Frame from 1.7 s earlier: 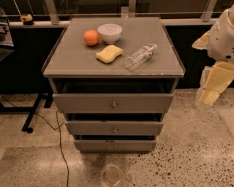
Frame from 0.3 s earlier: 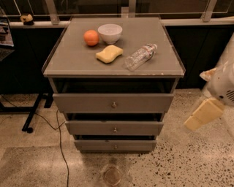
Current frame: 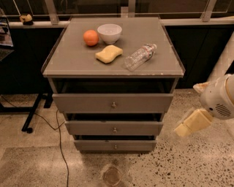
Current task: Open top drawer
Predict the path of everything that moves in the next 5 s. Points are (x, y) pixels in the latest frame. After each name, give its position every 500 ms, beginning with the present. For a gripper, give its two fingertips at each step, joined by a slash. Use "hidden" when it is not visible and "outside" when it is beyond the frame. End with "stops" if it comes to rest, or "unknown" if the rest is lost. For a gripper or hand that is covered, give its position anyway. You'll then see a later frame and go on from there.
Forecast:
robot gripper with yellow fingers: (177, 134)/(194, 87) (168, 137)/(182, 92) (164, 139)/(179, 96) (160, 141)/(177, 100) (149, 140)/(171, 103) (140, 131)/(164, 98) (134, 125)/(157, 94) (130, 121)/(153, 93) (128, 121)/(155, 96) (125, 114)/(151, 93) (122, 107)/(147, 89)

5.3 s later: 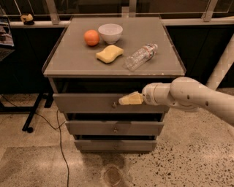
robot gripper with yellow fingers: (120, 102)/(145, 87) (124, 98)/(141, 86) (130, 93)/(133, 90) (131, 91)/(133, 88) (131, 88)/(133, 85) (133, 86)/(135, 85) (132, 87)/(135, 85) (132, 89)/(134, 87) (132, 90)/(134, 88) (135, 92)/(137, 90) (140, 96)/(142, 93)

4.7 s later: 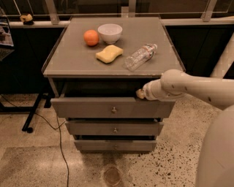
gray top drawer: (113, 97) (113, 99) (113, 100) (113, 101) (113, 101) (113, 102) (113, 104) (113, 106) (113, 108) (113, 111) (113, 112)
robot gripper with yellow fingers: (136, 93)/(138, 91) (142, 97)/(144, 95) (143, 99)/(145, 97) (141, 99)/(143, 96) (137, 96)/(139, 93) (135, 101)/(137, 99) (136, 104)/(138, 102) (137, 107)/(140, 105) (140, 110)/(142, 108) (142, 114)/(144, 111) (144, 117)/(146, 114)

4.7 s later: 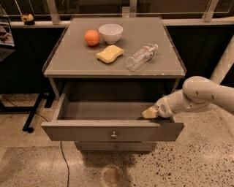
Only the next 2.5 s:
robot gripper with yellow fingers: (143, 115)/(144, 112) (144, 118)/(146, 115) (146, 121)/(148, 118) (147, 118)/(149, 115) (147, 103)/(149, 100) (144, 107)/(151, 98)

